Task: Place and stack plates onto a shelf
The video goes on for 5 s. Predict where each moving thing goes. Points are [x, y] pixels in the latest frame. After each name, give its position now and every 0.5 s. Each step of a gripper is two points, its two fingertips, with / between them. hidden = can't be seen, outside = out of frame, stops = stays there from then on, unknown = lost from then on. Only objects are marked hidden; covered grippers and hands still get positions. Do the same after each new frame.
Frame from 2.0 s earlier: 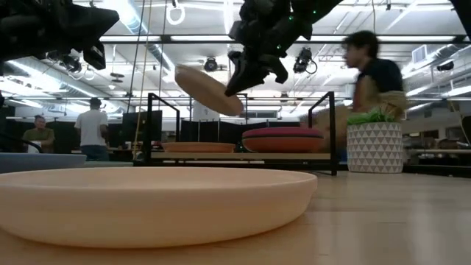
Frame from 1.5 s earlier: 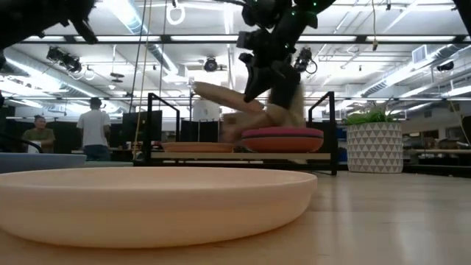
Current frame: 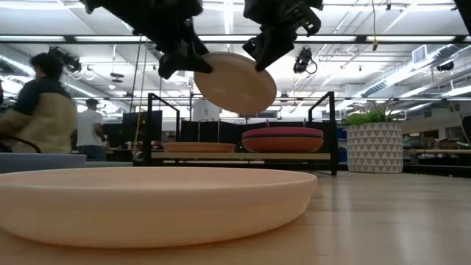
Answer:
beige plate: [235, 83] [230, 79] [219, 79] [206, 102] [200, 122] [202, 136] [199, 143] stops
robot's left gripper: [211, 55]/[213, 69] [218, 67]/[218, 75] [215, 75]/[215, 78] [206, 97]/[207, 100] [203, 118]/[204, 124] [211, 114]/[215, 121] [217, 110]/[221, 116] [227, 127]/[235, 133] [229, 120]/[237, 126] [224, 124]/[232, 131] [209, 96]/[215, 102]
robot's right gripper: [256, 69]/[256, 69] [257, 65]/[256, 66] [249, 55]/[244, 57] [239, 25]/[239, 26] [245, 23]/[245, 23] [251, 27]/[250, 28] [254, 28]/[253, 30] [252, 26]/[251, 28] [252, 25]/[250, 27] [251, 22]/[249, 25] [260, 23]/[258, 27]

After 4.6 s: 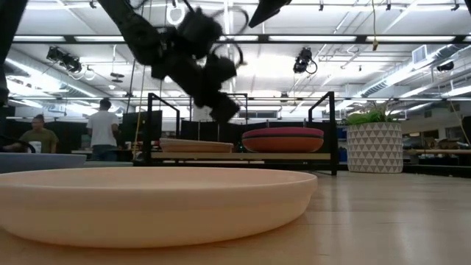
grey-green plate: [87, 167] [87, 167] [87, 167] [87, 167] [87, 167] [92, 162] [157, 127] [201, 112] [196, 132] [194, 137] [195, 140]
robot's left gripper: [226, 109]/[233, 116] [203, 92]/[207, 98] [154, 109]/[150, 106] [113, 131]/[114, 134] [106, 165]/[109, 169] [96, 173]/[97, 173] [159, 105]/[159, 104] [209, 100]/[210, 100] [201, 130]/[201, 131] [208, 107]/[209, 108] [180, 125]/[183, 131]
robot's right gripper: [251, 23]/[249, 26] [261, 25]/[259, 29] [267, 44]/[267, 48] [271, 61]/[269, 65] [296, 71]/[291, 74] [317, 87]/[309, 90] [324, 99]/[315, 99] [325, 99]/[315, 99] [326, 100]/[317, 101] [340, 108]/[330, 109] [335, 94]/[326, 93]

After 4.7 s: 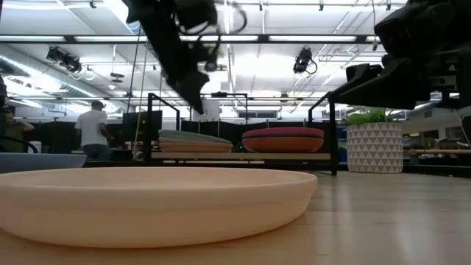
blue-grey plate: [22, 164] [22, 164] [22, 164] [22, 164] [22, 164] [26, 164] [29, 164] [32, 164] [32, 164] [46, 155] [219, 106]
robot's left gripper: [199, 109]/[204, 113] [181, 122]/[185, 128] [180, 108]/[184, 99] [12, 92]/[21, 73] outside outside [119, 62]/[119, 62] [16, 115]/[13, 114] outside outside [190, 103]/[189, 103]
robot's right gripper: [337, 100]/[327, 99] [335, 93]/[326, 91] [337, 102]/[327, 100] [326, 89]/[317, 85] [334, 78]/[321, 76] [357, 85]/[339, 85] [376, 103]/[357, 104] [374, 102]/[357, 102] [369, 90]/[353, 90] [367, 84]/[352, 84] [371, 100]/[355, 101]

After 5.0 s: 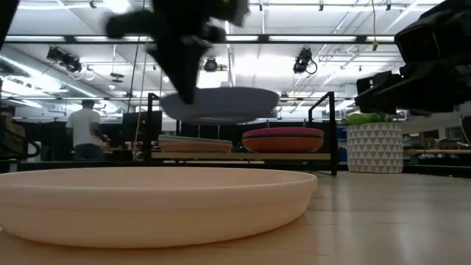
blue-grey plate: [219, 106] [260, 116] [277, 123] [283, 130] stops
peach plate: [150, 205] [150, 205] [150, 205] [150, 205] [150, 205] [148, 201] [148, 177] [180, 142] [198, 125] [196, 136] [196, 138]
robot's left gripper: [190, 103]/[189, 103] [237, 115]/[237, 115] [259, 118]/[257, 119] [213, 115]/[206, 110] [89, 130]/[54, 130] [56, 162]/outside [65, 157]/[61, 158] [189, 101]/[189, 101] [194, 123]/[194, 123] [193, 135]/[191, 136] [230, 112]/[233, 113]
robot's right gripper: [371, 100]/[355, 101] [361, 96]/[348, 101] [352, 103]/[342, 106] [349, 110]/[340, 111] [347, 98]/[337, 99] [348, 87]/[338, 90] [348, 87]/[338, 90] [352, 104]/[341, 108] [350, 86]/[340, 91] [356, 69]/[349, 74] [363, 48]/[357, 53]

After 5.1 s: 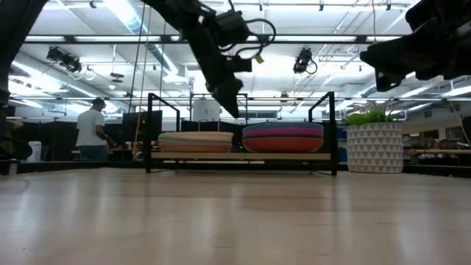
beige plate: [195, 145] [195, 145] [196, 145] [190, 143] [190, 143] [188, 143] [186, 144] stops
grey-green plate: [195, 142] [195, 142] [196, 141] [190, 138] [190, 138] [188, 138] [186, 140] stops
peach plate: [196, 138] [196, 138] [196, 138] [190, 135] [190, 135] [188, 135] [186, 137] stops
small orange plate: [195, 148] [195, 148] [196, 148] [191, 148] [191, 148] [188, 148] stops
robot's left gripper: [235, 115]/[238, 117] [234, 127]/[237, 129] [236, 129]/[239, 132] [243, 94]/[245, 95] [222, 113]/[224, 114] [183, 131]/[185, 135] [186, 141]/[183, 145] [205, 99]/[203, 102] [186, 71]/[185, 71] [162, 59]/[157, 54] [122, 44]/[112, 36]
robot's right gripper: [365, 50]/[359, 55] [367, 57]/[361, 61] [367, 55]/[361, 60] [366, 46]/[360, 51] [357, 48]/[355, 50] [360, 48]/[358, 50] [360, 43]/[358, 45] [361, 35]/[359, 37] [366, 47]/[364, 49] [368, 43]/[366, 45] [368, 43]/[366, 45]

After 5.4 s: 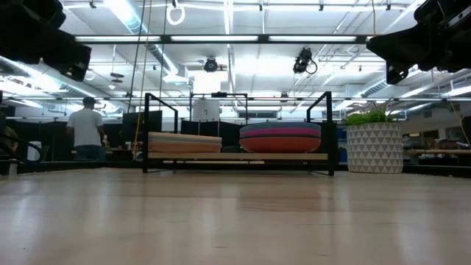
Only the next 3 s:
robot's left gripper: [89, 51]/[72, 40] [97, 16]/outside stops

